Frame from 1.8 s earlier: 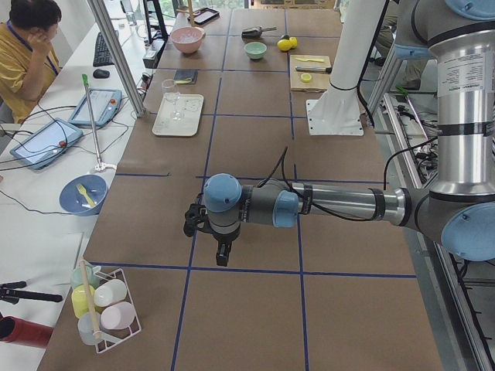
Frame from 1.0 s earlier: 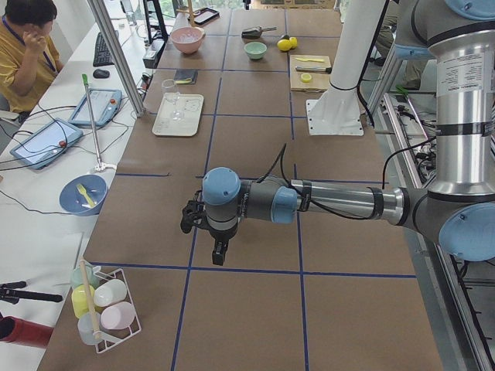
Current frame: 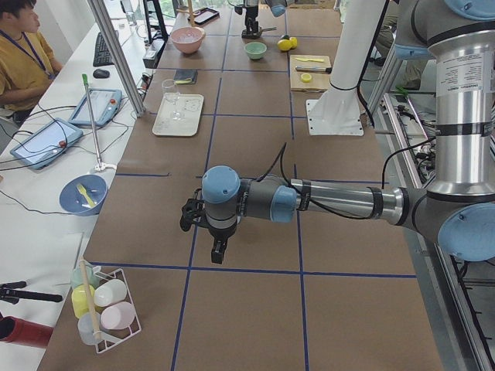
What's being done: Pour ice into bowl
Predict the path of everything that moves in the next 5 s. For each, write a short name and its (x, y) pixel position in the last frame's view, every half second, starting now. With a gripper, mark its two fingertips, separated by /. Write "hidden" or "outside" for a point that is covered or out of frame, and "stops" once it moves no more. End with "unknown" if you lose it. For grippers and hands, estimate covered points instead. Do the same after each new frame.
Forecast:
green bowl: (255, 50) (254, 52) (254, 53) (253, 54) (249, 81) (246, 108) (245, 127) (245, 135) stops
robot's left gripper: (220, 258)/(227, 232) (220, 258)/(227, 232) (220, 258)/(227, 232) (220, 258)/(227, 232) (220, 258)/(227, 231) (219, 257)/(227, 231) (219, 256)/(227, 230) (219, 256)/(227, 230) (215, 252)/(224, 226) (200, 237)/(213, 213) (181, 208)/(197, 187)
robot's right gripper: (253, 38)/(248, 33) (254, 48)/(249, 43) (252, 49)/(251, 48) (249, 50)/(249, 50) (248, 75)/(248, 75) (243, 103)/(243, 103) (244, 121)/(244, 121) (241, 130)/(241, 127) (232, 119)/(232, 111) (226, 76)/(224, 67) (228, 34)/(223, 27)

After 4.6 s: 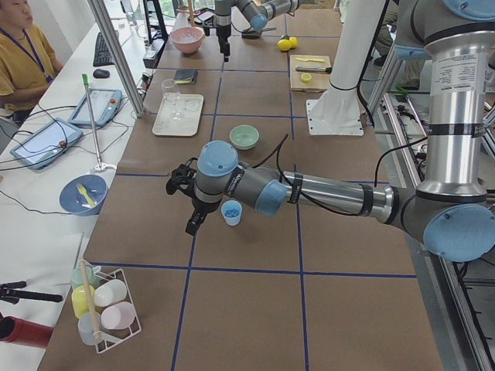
robot's left gripper: (193, 230)/(207, 207) (184, 201)/(198, 179) (212, 201)/(225, 180) (237, 219)/(247, 198) (246, 219)/(251, 198) (241, 224)/(245, 204) (233, 225)/(237, 205) (227, 224)/(232, 205) (224, 223)/(228, 205) stops
robot's right gripper: (226, 60)/(222, 52) (230, 27)/(224, 20) (237, 15)/(231, 9) (240, 15)/(234, 9) (242, 14)/(236, 8) (247, 10)/(243, 4) stops

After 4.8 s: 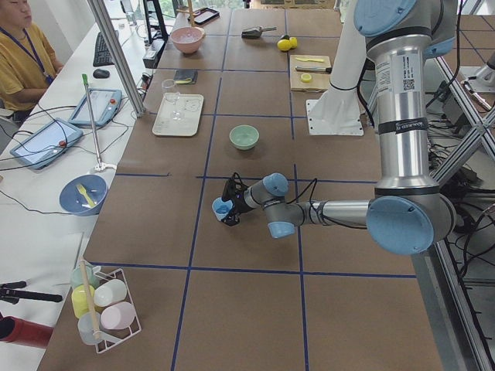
light blue cup: (223, 209) (223, 209) (221, 208) (216, 191) (209, 171) (202, 151) (201, 139) (212, 135) (222, 133) (228, 131) (229, 129)
robot's left gripper: (223, 221)/(227, 205) (222, 220)/(227, 204) (222, 219)/(226, 203) (218, 215)/(222, 201) (208, 190)/(217, 181) (197, 161)/(208, 156) (190, 143)/(201, 141) (206, 137)/(215, 140) (221, 128)/(226, 137) (223, 126)/(227, 137) (224, 123)/(227, 137)

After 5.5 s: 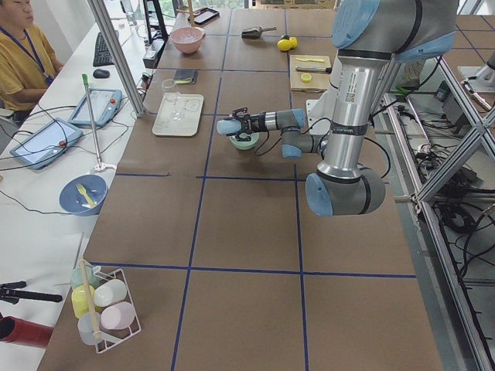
light blue cup: (229, 127) (228, 126) (228, 124) (229, 120) (229, 117) (231, 114) (233, 111) (227, 144) (221, 178) (220, 198) (225, 207)
robot's left gripper: (224, 120)/(226, 135) (224, 119)/(226, 134) (224, 119)/(225, 134) (224, 115)/(226, 130) (225, 113)/(228, 125) (226, 115)/(232, 117) (227, 120)/(235, 114) (219, 147)/(226, 139) (212, 188)/(218, 177) (223, 215)/(226, 201) (224, 223)/(227, 208)

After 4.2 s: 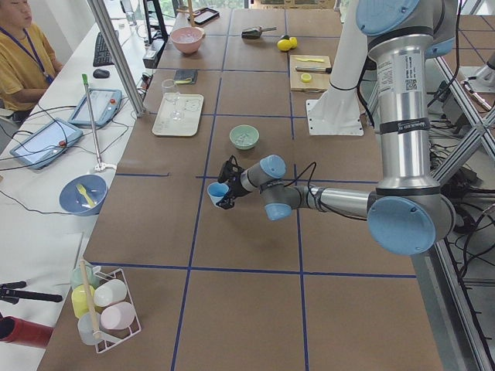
light blue cup: (218, 194) (223, 202) (227, 211) (230, 217) (228, 217) (227, 217) (227, 217) (227, 217) hidden hidden hidden
robot's left gripper: (218, 205)/(222, 192) (224, 219)/(227, 205) (224, 224)/(227, 210) (224, 225)/(229, 206) (213, 223)/(221, 204) (183, 222)/(196, 204) (170, 234)/(188, 215) (209, 267)/(218, 240) (221, 274)/(226, 245) (218, 271)/(224, 243) (216, 269)/(222, 241)
robot's right gripper: (252, 4)/outside (252, 4)/outside (252, 4)/outside (252, 4)/outside (252, 4)/outside (252, 3)/outside (250, 2)/outside (246, 2)/outside (244, 9)/(239, 4) (243, 34)/(238, 30) (244, 71)/(241, 64)

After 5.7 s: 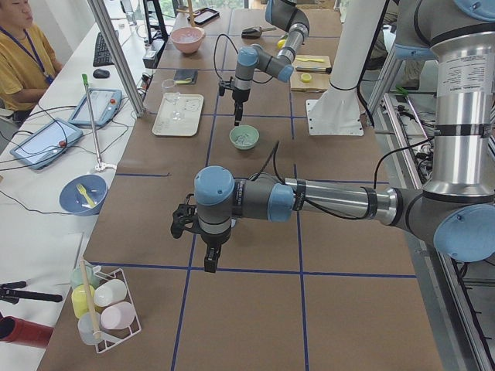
green bowl: (244, 137) (244, 137) (244, 138) (238, 128) (238, 105) (239, 78) (241, 56) (248, 49) (252, 45) (251, 47) (249, 49)
robot's right gripper: (235, 123)/(235, 113) (241, 130)/(240, 120) (242, 129)/(242, 127) (239, 123)/(239, 122) (231, 92)/(231, 92) (230, 64)/(230, 64) (240, 46)/(240, 45) (248, 39)/(248, 38) (247, 42)/(247, 42) (246, 46)/(245, 45) (243, 42)/(241, 40)

